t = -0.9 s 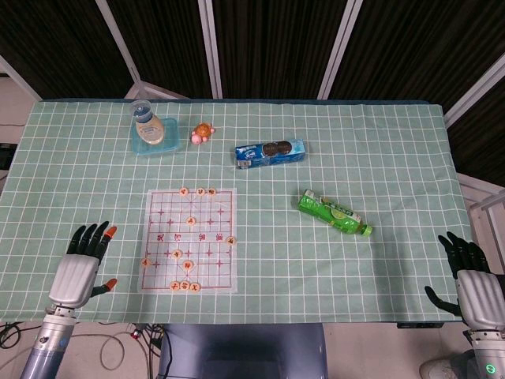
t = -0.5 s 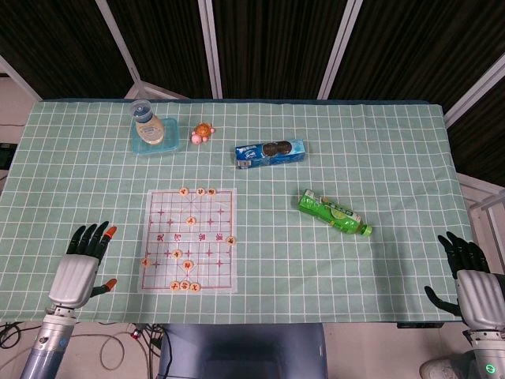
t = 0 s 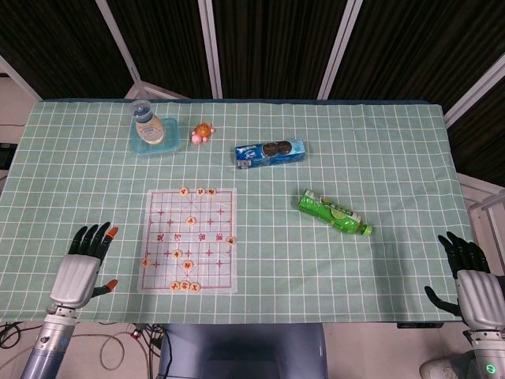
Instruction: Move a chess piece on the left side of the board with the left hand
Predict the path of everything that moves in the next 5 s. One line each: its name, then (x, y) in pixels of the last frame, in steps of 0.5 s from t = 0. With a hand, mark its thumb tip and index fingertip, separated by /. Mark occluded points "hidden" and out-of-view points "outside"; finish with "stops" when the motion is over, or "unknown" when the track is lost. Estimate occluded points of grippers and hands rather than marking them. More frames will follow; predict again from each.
round wooden chess piece: (145, 262) (145, 262) (145, 262) (145, 262) (145, 262) (145, 262) (145, 262) (146, 261) (150, 255) (151, 249) (154, 243)
left robot hand: (116, 281)/(117, 229) (122, 277)/(129, 229) (130, 273)/(137, 246) (134, 272)/(140, 250) (139, 272)/(144, 252) (143, 270)/(146, 253) (144, 268)/(146, 255) (145, 266)/(147, 254) (148, 261)/(150, 248) (149, 255)/(151, 242) (153, 249)/(154, 236)

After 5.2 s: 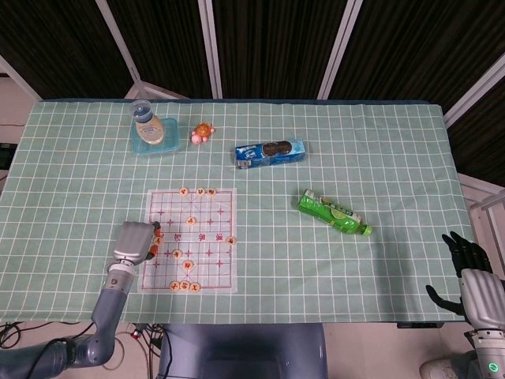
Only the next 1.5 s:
left robot hand: (155, 246)/(157, 234) (155, 247)/(156, 235) (154, 251)/(158, 216) (136, 248)/(135, 204)

